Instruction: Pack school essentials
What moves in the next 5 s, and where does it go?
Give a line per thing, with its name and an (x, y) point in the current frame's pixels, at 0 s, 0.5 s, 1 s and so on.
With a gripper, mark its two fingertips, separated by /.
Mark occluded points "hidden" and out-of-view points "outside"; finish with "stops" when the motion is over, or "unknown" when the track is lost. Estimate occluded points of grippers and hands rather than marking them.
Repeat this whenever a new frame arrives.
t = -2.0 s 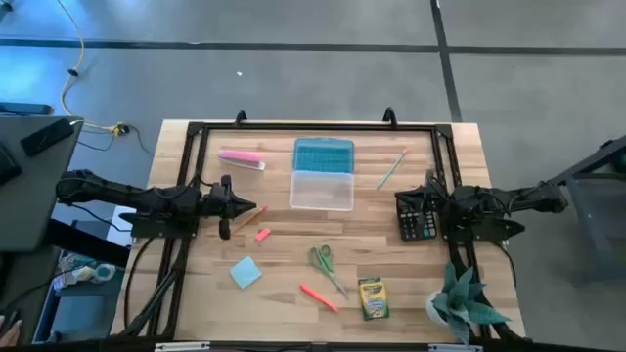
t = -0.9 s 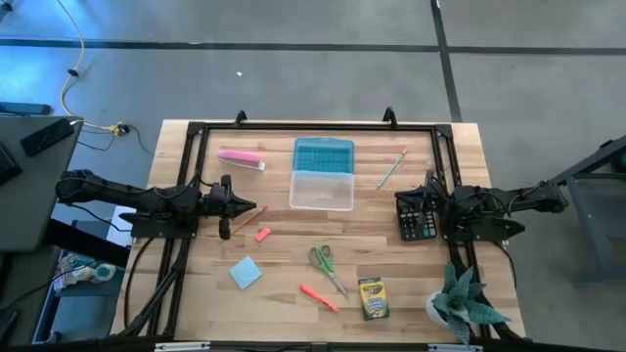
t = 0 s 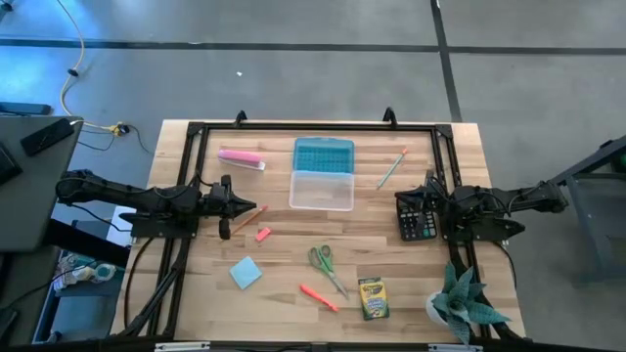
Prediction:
robot's left gripper: (256, 206)/(256, 206) (256, 206)/(256, 206) (256, 206)/(256, 206) (256, 203)/(256, 203) (253, 188)/(253, 188) stops
robot's right gripper: (395, 194)/(395, 194) (395, 194)/(395, 194) (395, 194)/(395, 194) (395, 193)/(395, 193) (404, 173)/(404, 173) (427, 139)/(429, 137) (423, 130)/(427, 130) (425, 140)/(429, 141) (410, 145)/(414, 146) (387, 138)/(389, 138) (385, 116)/(386, 116)

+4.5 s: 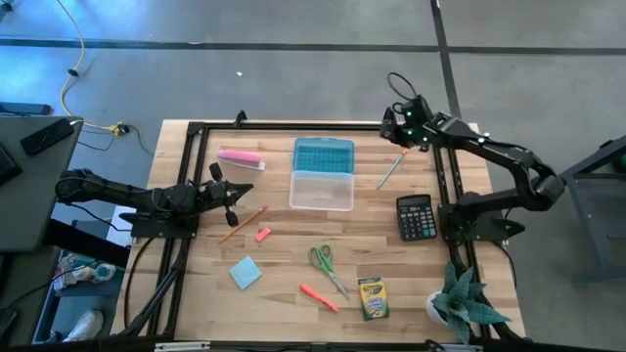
teal pencil with pink eraser: (392, 168) (392, 168) (392, 168) (392, 168) (392, 168) (392, 168) (392, 168) (392, 168) (392, 167) (388, 164) (357, 159)
robot's right gripper: (387, 138)/(389, 138) (385, 116)/(386, 116) (388, 135)/(396, 137) (391, 143)/(400, 146) (397, 149)/(404, 153) (398, 148)/(406, 153) (398, 149)/(405, 154) (399, 152)/(403, 155) (400, 153)/(400, 154) (391, 145)/(392, 145) (347, 130)/(348, 129)

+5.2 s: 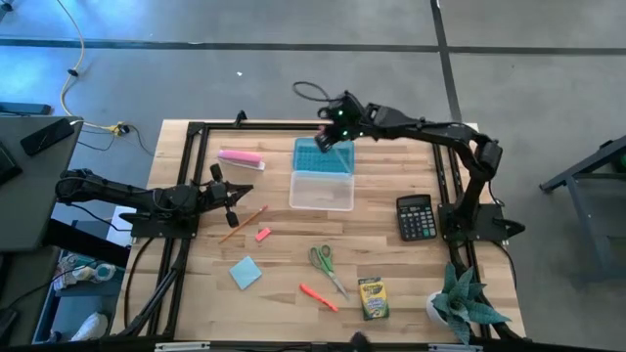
teal pencil with pink eraser: (339, 156) (336, 170) (332, 184) (328, 196) (320, 201) stops
robot's left gripper: (253, 187)/(253, 187) (253, 186)/(253, 186) (253, 186)/(253, 186) (253, 186)/(253, 186) (251, 182)/(251, 183) (248, 177)/(253, 186) (250, 173)/(255, 184) (252, 185)/(257, 195) (254, 193)/(260, 202) (261, 199)/(266, 207) (261, 202)/(265, 210)
robot's right gripper: (321, 133)/(322, 132) (303, 164)/(303, 163) (304, 178)/(304, 178) (308, 182)/(308, 180) (308, 179)/(311, 173) (324, 155)/(327, 149) (349, 156)/(354, 149) (345, 163)/(350, 156) stops

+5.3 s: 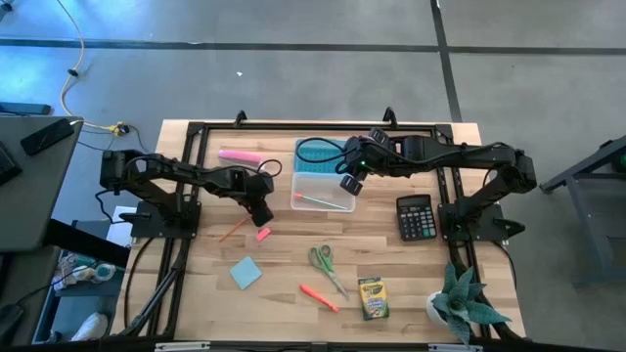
orange pencil: (242, 223) (237, 219) (256, 191) (287, 190) (313, 190) (317, 191) stops
robot's left gripper: (261, 204)/(264, 208) (264, 204)/(265, 206) (289, 187)/(289, 188) (315, 193)/(315, 194) (333, 197)/(333, 199) (340, 199)/(340, 200) (338, 192)/(338, 194) (336, 186)/(336, 191) (334, 178)/(334, 186) (315, 177)/(315, 184) (293, 181)/(294, 188)
robot's right gripper: (345, 163)/(350, 155) (345, 162)/(350, 156) (345, 163)/(350, 156) (348, 153)/(354, 147) (350, 148)/(356, 142) (350, 148)/(356, 142) (351, 146)/(357, 141) (353, 148)/(359, 143) (354, 149)/(359, 143) (354, 153)/(359, 146) (348, 168)/(353, 162)

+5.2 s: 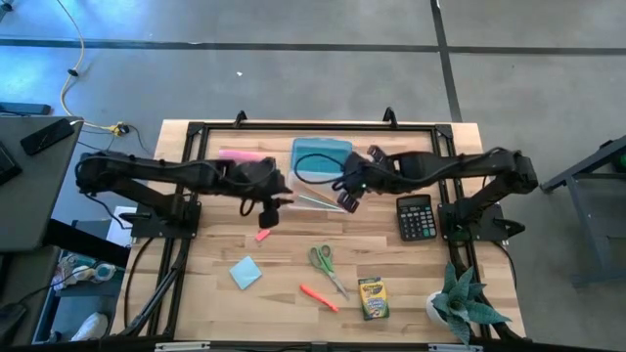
robot's left gripper: (292, 192)/(292, 199) (283, 211)/(284, 218) (276, 212)/(276, 219) (276, 209)/(277, 215) (277, 208)/(277, 215) (277, 207)/(278, 214) (275, 204)/(275, 211) (275, 204)/(275, 211) (262, 205)/(264, 211) stops
robot's right gripper: (341, 180)/(346, 173) (325, 201)/(329, 194) (311, 215)/(314, 207) (321, 220)/(325, 213) (308, 245)/(312, 238) (310, 242)/(315, 235) (308, 256)/(315, 244) (310, 262)/(319, 253) (315, 259)/(324, 252) stops

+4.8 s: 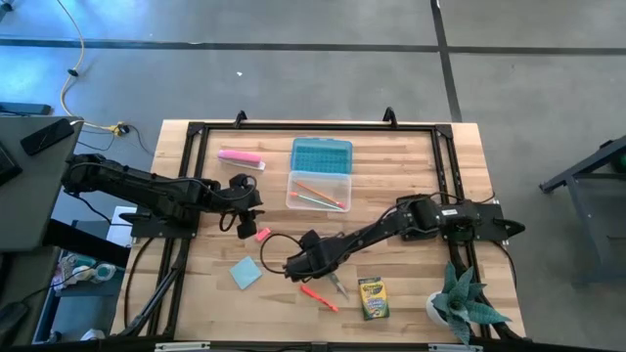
green scissors: (327, 268) (327, 268) (328, 268) (329, 268) (330, 262) (326, 240) (320, 208) (317, 197) stops
robot's right gripper: (316, 259)/(326, 251) (321, 260)/(327, 256) (322, 260)/(326, 257) (322, 260)/(326, 257) (321, 252)/(324, 249) (314, 230)/(317, 227) (302, 177)/(306, 174) (301, 176)/(304, 173) (302, 182)/(305, 179) (303, 187)/(306, 182) (310, 181)/(315, 173)

